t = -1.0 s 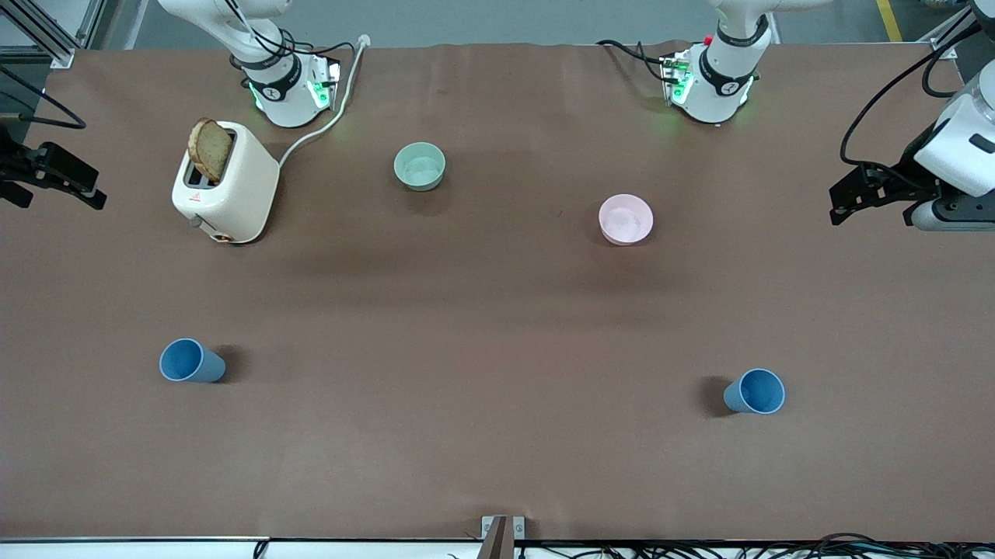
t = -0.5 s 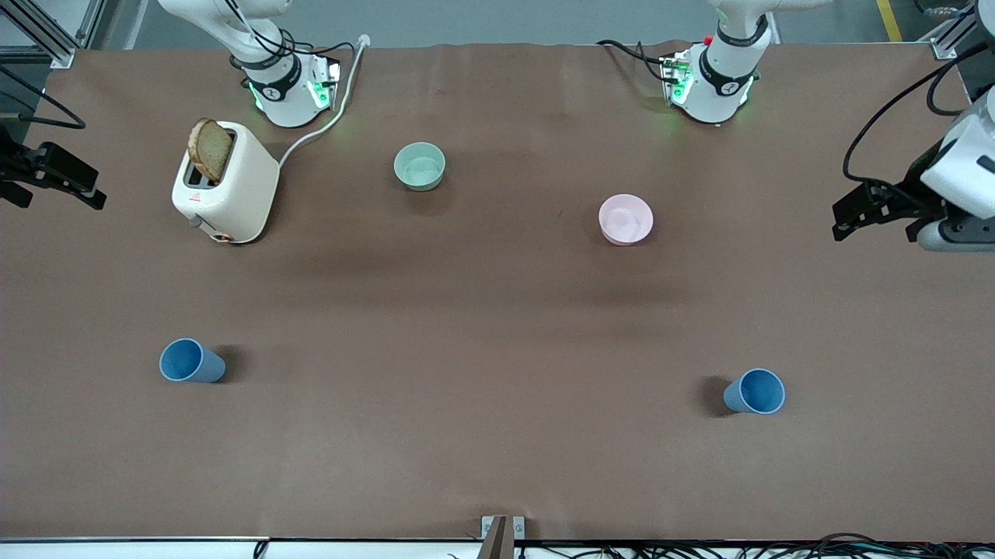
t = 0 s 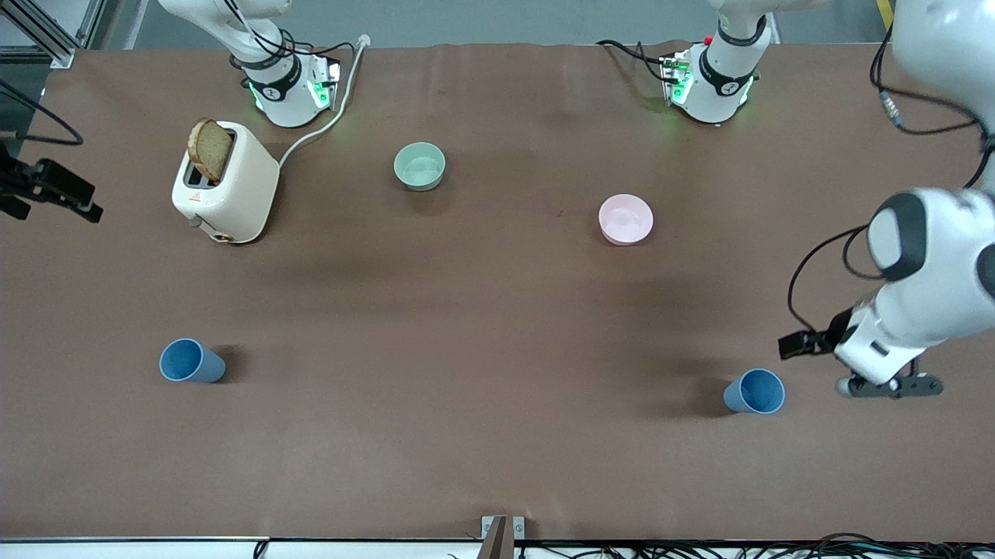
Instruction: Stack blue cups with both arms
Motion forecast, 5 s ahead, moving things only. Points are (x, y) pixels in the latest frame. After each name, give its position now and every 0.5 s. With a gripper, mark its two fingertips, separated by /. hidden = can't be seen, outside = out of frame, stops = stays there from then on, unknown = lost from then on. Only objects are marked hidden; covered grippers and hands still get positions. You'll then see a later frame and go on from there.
blue cup: (191, 362) (191, 362) (191, 362) (191, 362) (191, 362) (193, 349) (195, 335) (262, 306) (422, 259) (485, 255) (487, 270)
blue cup: (754, 391) (754, 391) (754, 391) (678, 387) (543, 332) (511, 315) (500, 305) (493, 300) stops
robot's left gripper: (784, 354)/(835, 353) (757, 390)/(795, 388) (767, 391)/(772, 391) (689, 388)/(691, 387) (544, 327)/(545, 327) (506, 297)/(509, 296) (507, 311)/(535, 302) (671, 286)/(725, 265) (851, 239)/(916, 233) (848, 209)/(911, 208) (840, 206)/(903, 206)
robot's right gripper: (29, 213)/(97, 216) (13, 283)/(74, 286) (59, 323)/(111, 324) (104, 350)/(149, 349) (130, 359)/(168, 358) (163, 363)/(172, 362) (170, 352)/(172, 352) (213, 305)/(215, 305) (397, 261)/(400, 261) (473, 246)/(475, 247) (466, 271)/(469, 271)

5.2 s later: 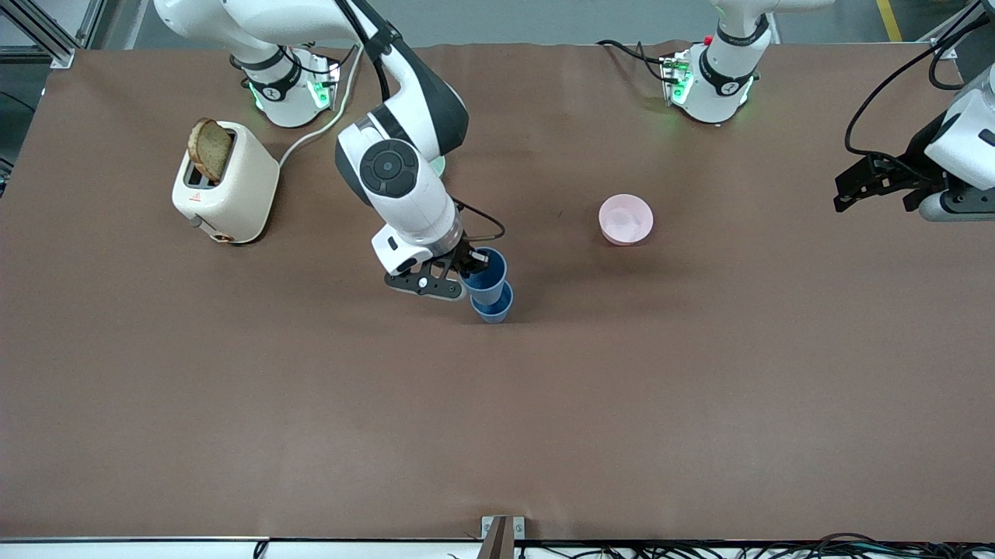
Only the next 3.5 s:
blue cup: (485, 275) (489, 279) (491, 292) stops
robot's right gripper: (464, 273)/(467, 273) (469, 278)/(471, 278) (467, 280)/(477, 281) (455, 281)/(486, 286) (301, 299)/(352, 311) (109, 232)/(169, 238) (23, 162)/(88, 169) outside/(60, 163)

